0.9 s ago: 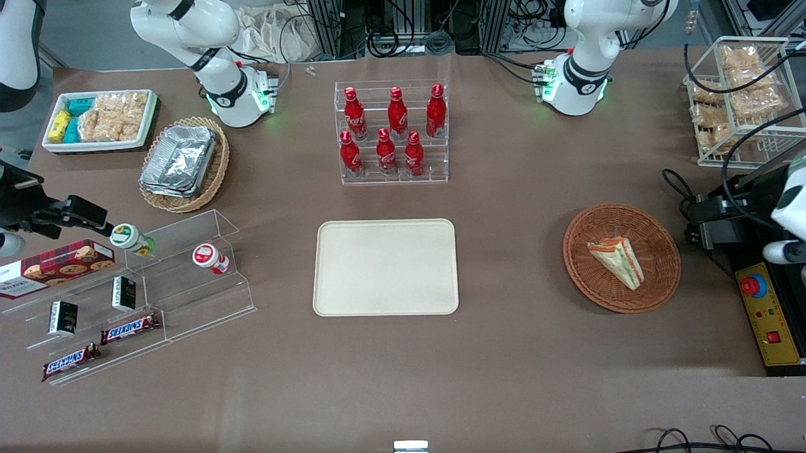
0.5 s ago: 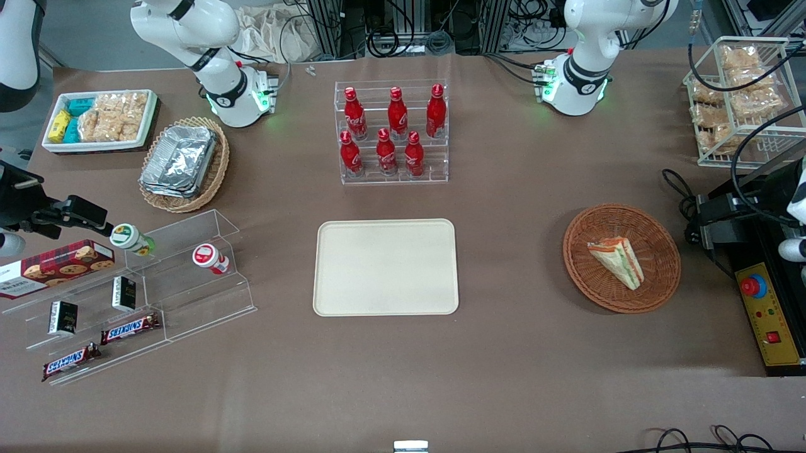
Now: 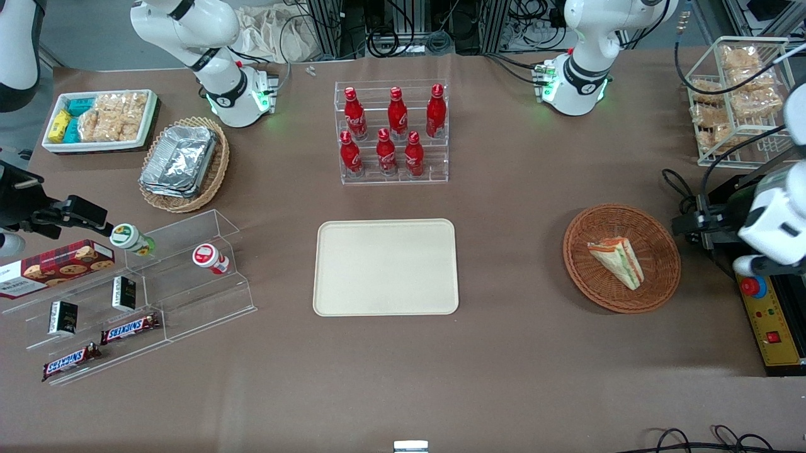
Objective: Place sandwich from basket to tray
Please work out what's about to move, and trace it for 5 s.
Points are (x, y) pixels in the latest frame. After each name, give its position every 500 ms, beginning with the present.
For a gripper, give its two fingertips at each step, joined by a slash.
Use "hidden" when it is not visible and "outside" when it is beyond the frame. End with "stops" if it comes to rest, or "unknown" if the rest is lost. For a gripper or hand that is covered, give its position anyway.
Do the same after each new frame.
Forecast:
wrapped triangular sandwich: (617, 260) (617, 260) (617, 260) (618, 259) (621, 254) (657, 233) (594, 224) (498, 249) (442, 262) (431, 263) (431, 263)
gripper: (674, 233)/(722, 228) (633, 250)/(670, 240) (613, 259)/(643, 245) (607, 268)/(634, 254) (620, 254)/(630, 248) (659, 229)/(665, 226) (593, 215)/(603, 214) (484, 234)/(491, 235) (439, 254)/(444, 255) (427, 256)/(439, 258) (438, 254)/(475, 257)

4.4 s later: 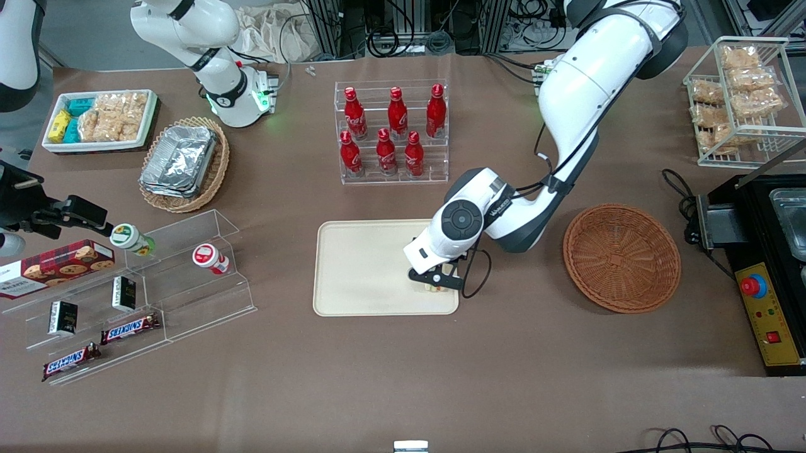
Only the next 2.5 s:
gripper: (430, 256)/(439, 258) (427, 256)/(458, 259) (521, 241)/(566, 243) (611, 224)/(661, 218) (631, 223)/(682, 216) (669, 219)/(719, 212)

